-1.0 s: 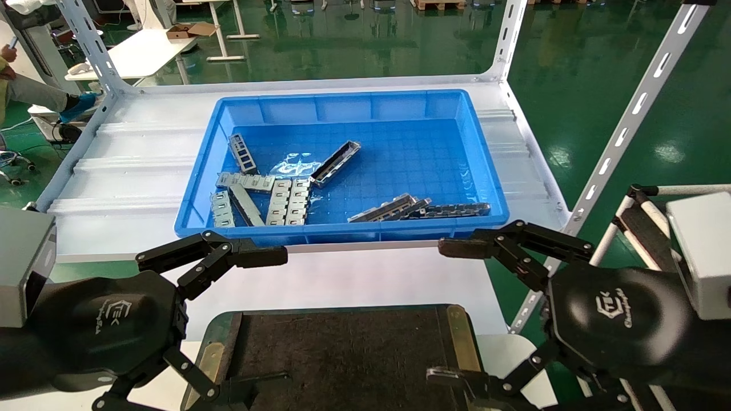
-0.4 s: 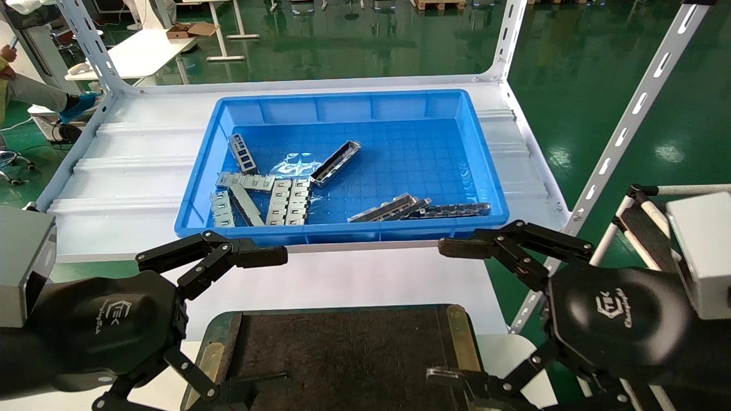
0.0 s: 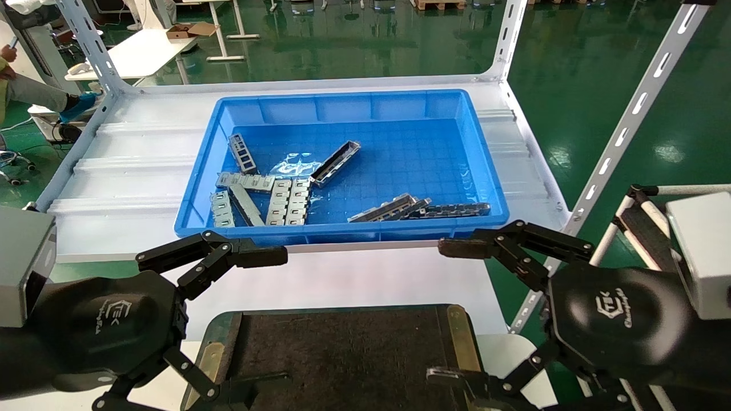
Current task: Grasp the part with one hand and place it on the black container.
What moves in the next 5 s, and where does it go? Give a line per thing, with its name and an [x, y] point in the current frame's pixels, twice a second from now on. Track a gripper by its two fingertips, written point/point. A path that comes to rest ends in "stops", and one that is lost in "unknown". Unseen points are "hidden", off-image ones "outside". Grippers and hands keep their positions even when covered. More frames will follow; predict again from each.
silver metal bracket: [335, 163] [335, 163] [335, 163] [335, 163] [335, 163] [335, 163] [335, 163] [337, 163] [348, 146] [405, 154] [417, 258]
robot's left gripper: [272, 372]/[272, 269] [281, 347]/[276, 254] [326, 257]/[307, 195] [343, 189]/[316, 152] [342, 171]/[312, 144] [343, 182]/[314, 157] [337, 184]/[313, 165] [332, 179]/[320, 169] [345, 162]/[338, 154] [385, 175]/[378, 166] [395, 272]/[389, 260]
robot's right gripper: [439, 376]/[439, 246] [439, 376]/[439, 246] [439, 376]/[439, 246] [439, 376]/[439, 246] [439, 376]/[439, 246] [438, 375]/[438, 246] [428, 359]/[430, 256] [416, 329]/[418, 277] [414, 308]/[414, 295] stops

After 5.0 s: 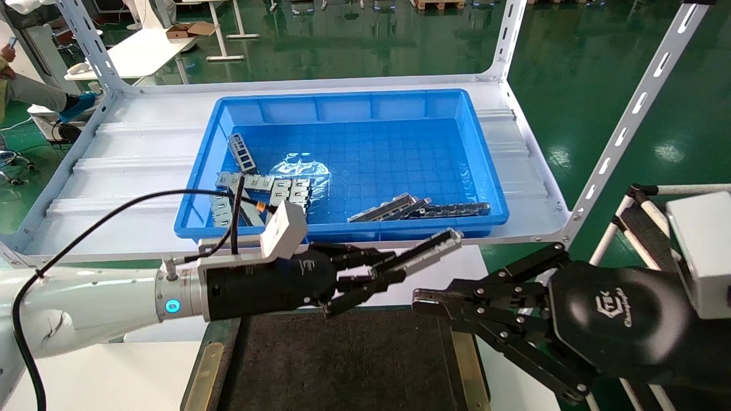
silver metal bracket: [417, 258] [404, 364] [372, 352] [351, 339] [358, 342] [362, 344] stops
robot's left gripper: [395, 272]/[389, 260] [389, 371]/[382, 361] [369, 366]/[360, 361] [354, 350]/[344, 349] [360, 356]/[351, 356] [364, 361]/[354, 362] [368, 361]/[355, 362] [370, 343]/[343, 342] [359, 342]/[326, 330] [332, 358]/[302, 335] [315, 376]/[291, 341]
robot's right gripper: [413, 305]/[414, 298] [413, 305]/[414, 298] [413, 305]/[414, 298] [413, 305]/[414, 298] [413, 305]/[414, 298] [413, 305]/[414, 298] [414, 317]/[415, 287] [422, 346]/[424, 265] [435, 370]/[435, 249] [439, 376]/[439, 246] [439, 376]/[439, 246]

